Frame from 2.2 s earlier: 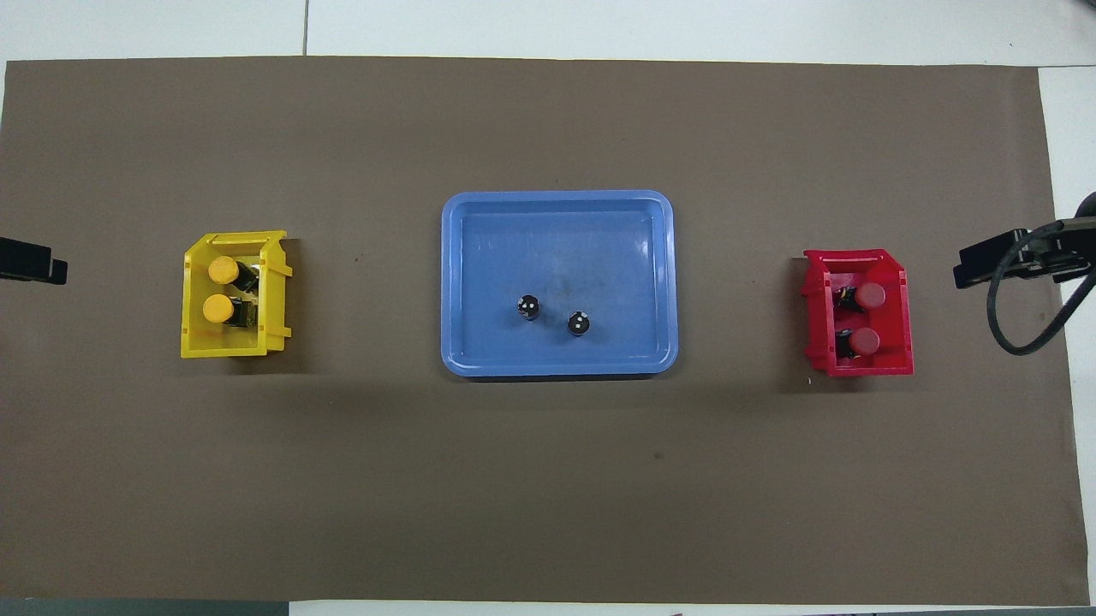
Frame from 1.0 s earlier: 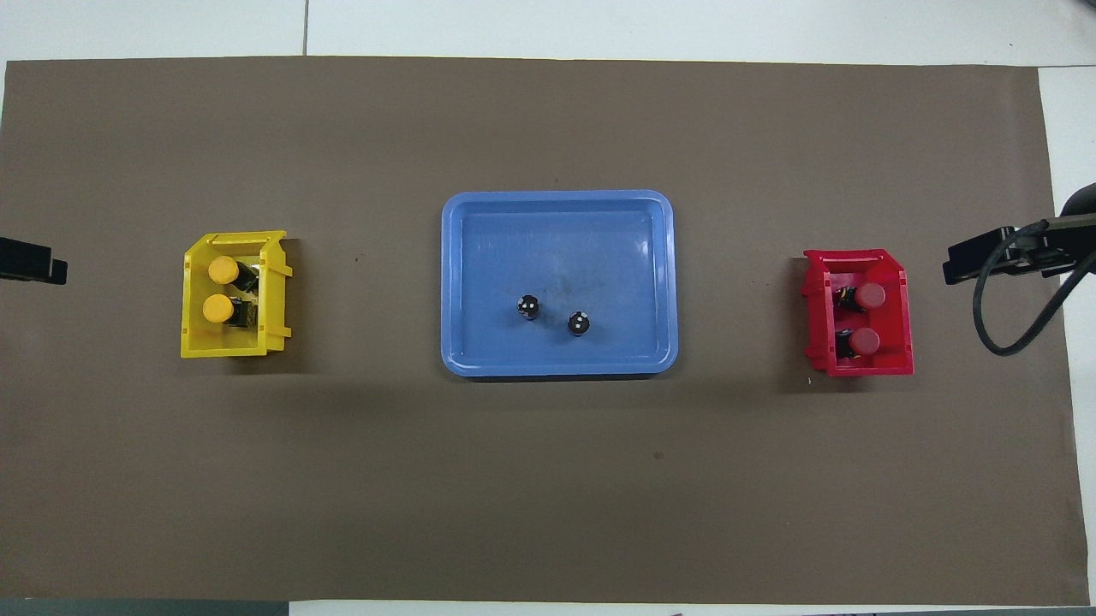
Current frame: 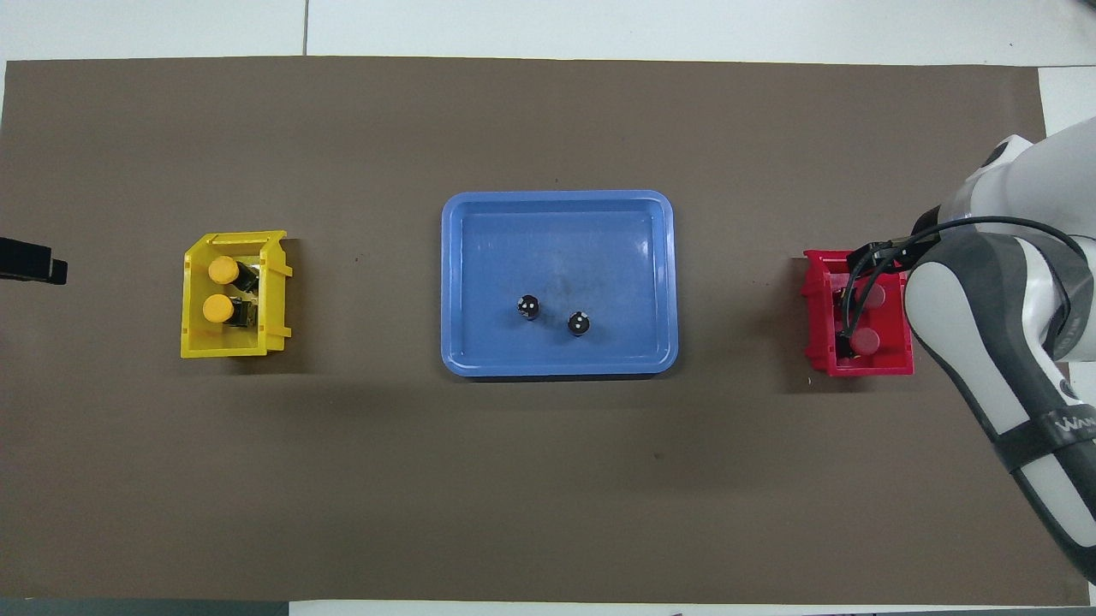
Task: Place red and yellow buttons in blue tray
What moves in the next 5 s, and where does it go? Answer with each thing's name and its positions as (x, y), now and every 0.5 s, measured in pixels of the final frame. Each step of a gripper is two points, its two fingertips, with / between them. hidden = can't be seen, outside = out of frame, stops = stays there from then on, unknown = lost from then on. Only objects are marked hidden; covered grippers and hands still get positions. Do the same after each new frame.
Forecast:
red push button: (861, 298) (861, 298) (861, 298) (861, 298) (864, 293) (875, 274) (839, 241) hidden hidden hidden hidden
robot's left gripper: (51, 271)/outside (51, 271)/outside (51, 271)/outside (51, 271)/outside (51, 271)/outside (51, 271)/outside (51, 271)/outside (51, 271)/outside (56, 289)/outside (21, 299)/outside (15, 303)/outside
robot's right gripper: (914, 263)/(856, 270) (892, 277)/(846, 286) (890, 278)/(846, 289) (889, 285)/(846, 296) (877, 292)/(850, 299) (885, 283)/(857, 290) (887, 229)/(855, 237) (675, 227)/(642, 228) (589, 224)/(560, 221) (590, 235)/(562, 232) (594, 245)/(565, 242)

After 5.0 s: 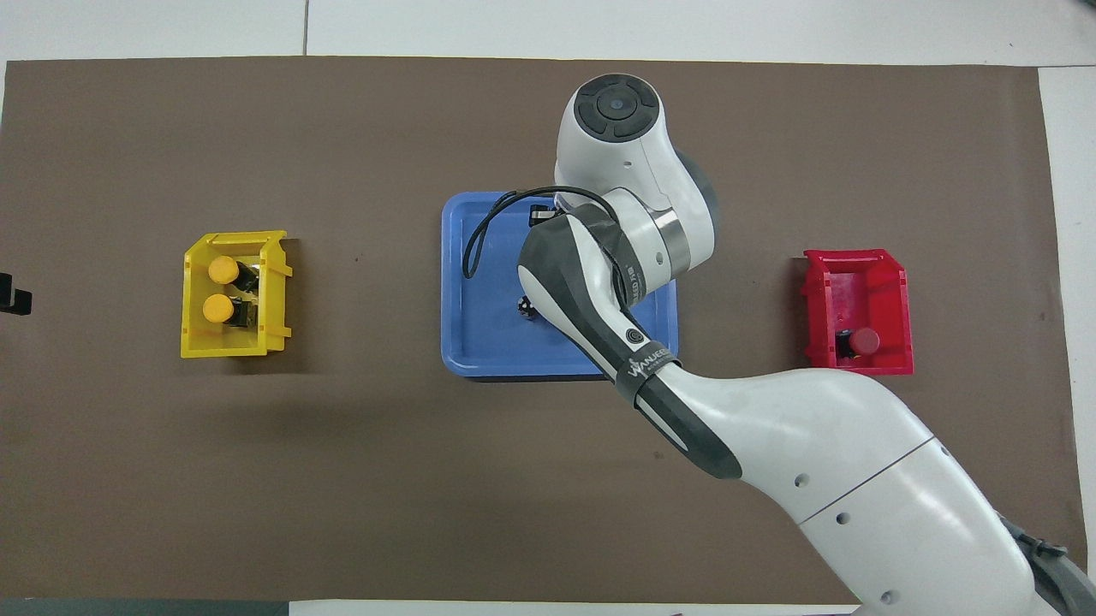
yellow push button: (226, 310) (226, 310) (226, 310) (226, 310) (226, 310) (226, 310) (226, 310) (226, 310) (210, 306) (184, 300) (351, 270)
robot's left gripper: (15, 303)/outside (30, 299)/outside (190, 296)/(121, 307) (237, 296)/(180, 302) (241, 302)/(184, 307) (247, 305)/(191, 310) (249, 306)/(194, 310) (245, 302)/(200, 307) (245, 309)/(217, 311) (201, 295)/(170, 298) (356, 258)/(327, 265)
robot's right gripper: (593, 245)/(565, 242) (628, 228)/(562, 222) (844, 240)/(772, 249) (905, 302)/(851, 316) (899, 319)/(850, 336) (897, 325)/(850, 340) (890, 331)/(850, 345) (888, 333)/(848, 346) (881, 334)/(849, 345) (872, 334)/(847, 343) (884, 317)/(858, 327)

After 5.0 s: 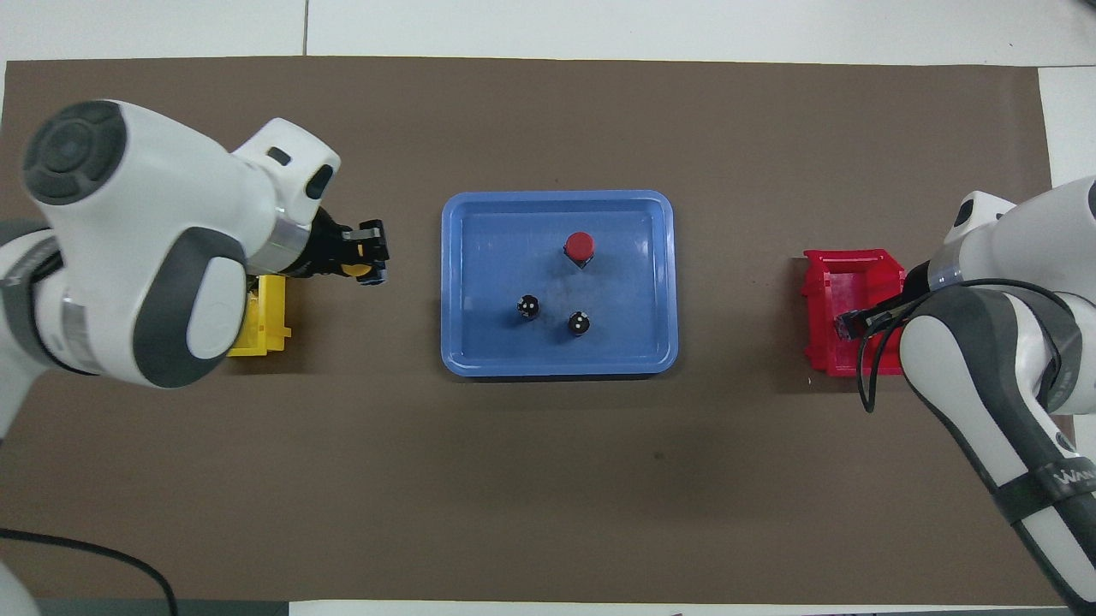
red push button: (858, 329) (829, 286) (780, 250) (736, 251) (716, 250) hidden hidden hidden hidden hidden (632, 248)
yellow push button: (361, 269) (460, 259) (513, 250) (523, 251) stops
robot's left gripper: (369, 258)/(340, 265) (507, 234)/(480, 242) (524, 238)/(499, 245) (537, 242)/(512, 248) (545, 219)/(502, 231) (421, 209)/(353, 236) (161, 253)/(82, 262) (125, 255)/(44, 262) (223, 244)/(154, 250) (248, 262)/(186, 268) (241, 265)/(194, 270)
robot's right gripper: (885, 316)/(858, 326) (897, 268)/(869, 278) (803, 243)/(771, 250) (756, 242)/(724, 246) (728, 240)/(697, 241) (665, 231)/(636, 231) (644, 237)/(616, 237) (649, 242)/(621, 242) (655, 245)/(620, 245) (679, 229)/(614, 228) (887, 222)/(800, 216)

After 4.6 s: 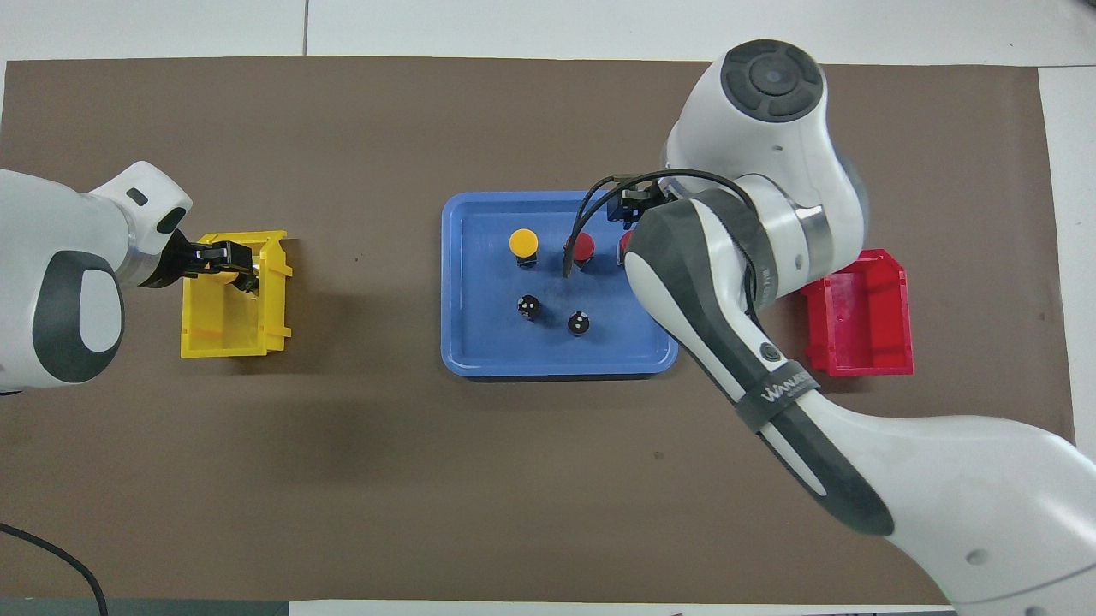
yellow push button: (233, 274) (233, 274) (233, 274) (228, 265) (255, 228) (421, 224) (477, 238) stops
robot's left gripper: (244, 263)/(190, 268) (241, 267)/(194, 271) (244, 270)/(200, 275) (238, 271)/(210, 274) (245, 206)/(214, 216) (445, 214)/(416, 225) (489, 229)/(463, 238) (494, 225)/(469, 234) (493, 229)/(468, 239) (455, 227)/(393, 252) (212, 224)/(135, 251)
robot's right gripper: (698, 222)/(631, 220) (940, 234)/(847, 227) (1086, 299)/(981, 295) (1075, 307)/(973, 307) outside/(1000, 296) outside/(1008, 287) outside/(1010, 286) outside/(1006, 289) outside/(996, 290) stops

